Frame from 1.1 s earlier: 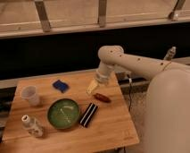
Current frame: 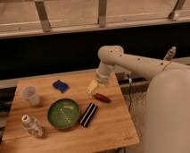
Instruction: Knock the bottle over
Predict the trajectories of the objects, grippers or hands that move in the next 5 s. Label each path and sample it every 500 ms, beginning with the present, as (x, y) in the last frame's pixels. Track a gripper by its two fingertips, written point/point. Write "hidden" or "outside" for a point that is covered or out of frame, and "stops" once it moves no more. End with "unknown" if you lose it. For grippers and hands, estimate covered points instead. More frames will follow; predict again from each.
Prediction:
white plastic bottle: (33, 127) (33, 127) (33, 127) (33, 127) (33, 127) (33, 127) (33, 127) (33, 127) (33, 127) (35, 121) (37, 115)
robot's right gripper: (89, 95)/(103, 87) (89, 95)/(103, 87) (89, 95)/(103, 88) (84, 104)/(97, 94) (69, 124)/(82, 107) (46, 144)/(58, 121) (44, 147)/(55, 122) (46, 143)/(57, 121) (36, 135)/(47, 114) (30, 128)/(41, 107) (38, 115)/(50, 97)

